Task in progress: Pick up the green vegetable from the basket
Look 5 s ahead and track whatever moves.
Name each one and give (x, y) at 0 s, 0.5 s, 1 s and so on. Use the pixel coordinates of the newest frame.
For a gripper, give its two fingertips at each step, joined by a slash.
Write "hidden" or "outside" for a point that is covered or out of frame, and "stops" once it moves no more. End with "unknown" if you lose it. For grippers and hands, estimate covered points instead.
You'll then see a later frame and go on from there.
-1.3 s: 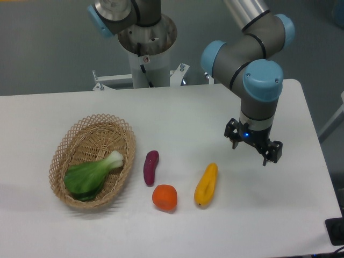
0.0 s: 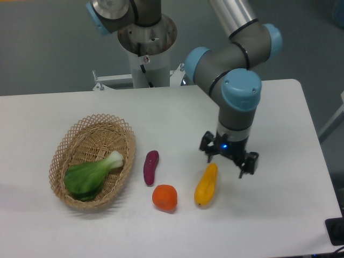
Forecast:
green bok choy: (91, 175) (91, 175) (91, 175) (91, 175) (91, 175) (91, 175) (90, 176) (96, 177) (131, 181) (175, 180) (214, 174)
gripper: (241, 174)/(212, 161) (200, 186)/(172, 170) (153, 185)/(128, 169) (122, 176)/(100, 157) (116, 173)/(96, 154) (112, 173)/(95, 157) (105, 169)/(101, 166) (105, 165)/(103, 163) (140, 171)/(137, 169) (193, 166)/(189, 164) (232, 160)/(228, 159)

